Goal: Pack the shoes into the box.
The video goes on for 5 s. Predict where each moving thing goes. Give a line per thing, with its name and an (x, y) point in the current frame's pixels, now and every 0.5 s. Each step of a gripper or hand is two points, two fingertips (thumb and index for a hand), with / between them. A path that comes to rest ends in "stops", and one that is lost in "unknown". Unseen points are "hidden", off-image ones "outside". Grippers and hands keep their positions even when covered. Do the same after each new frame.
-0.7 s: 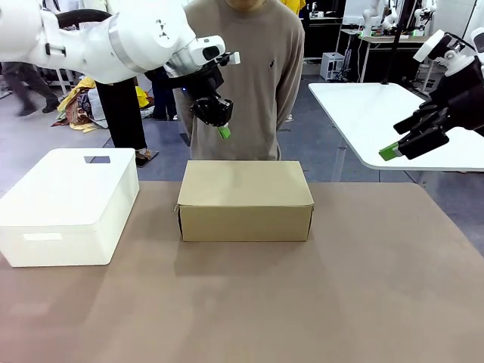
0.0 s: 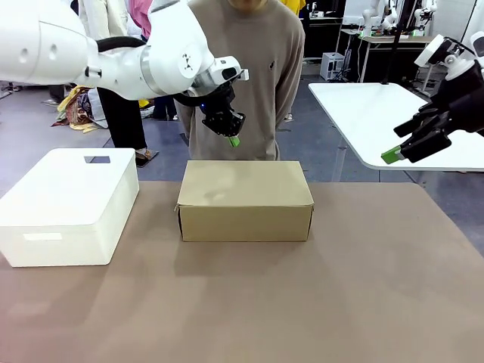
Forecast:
robot's left gripper: (236, 145)/(236, 145) (239, 155)/(238, 155) (240, 160)/(240, 160) (240, 163)/(240, 163) (242, 151)/(241, 151) (237, 147)/(237, 147) (239, 147)/(239, 147) (239, 147)/(239, 147) (227, 146)/(227, 146) (184, 158)/(180, 155) (147, 170)/(141, 158)

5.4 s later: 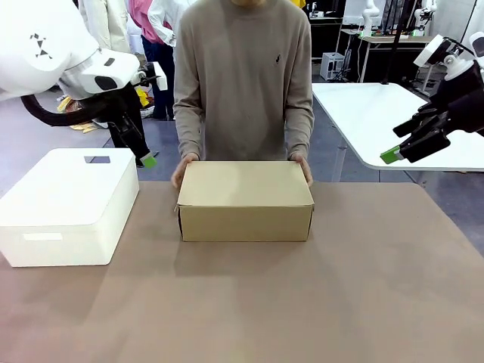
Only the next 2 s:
brown cardboard shoe box: (245, 201) (284, 187) (377, 135) (392, 128) (390, 129)
human hand on the left: (190, 160)/(175, 187) (220, 148)/(213, 179) (335, 124)/(346, 149) (381, 124)/(391, 144) (337, 156)/(338, 165)
human hand on the right: (296, 160)/(311, 184) (322, 144)/(337, 164) (356, 103)/(367, 104) (355, 102)/(364, 98) (341, 109)/(338, 114)
robot's left gripper: (150, 166)/(139, 146) (166, 155)/(151, 136) stops

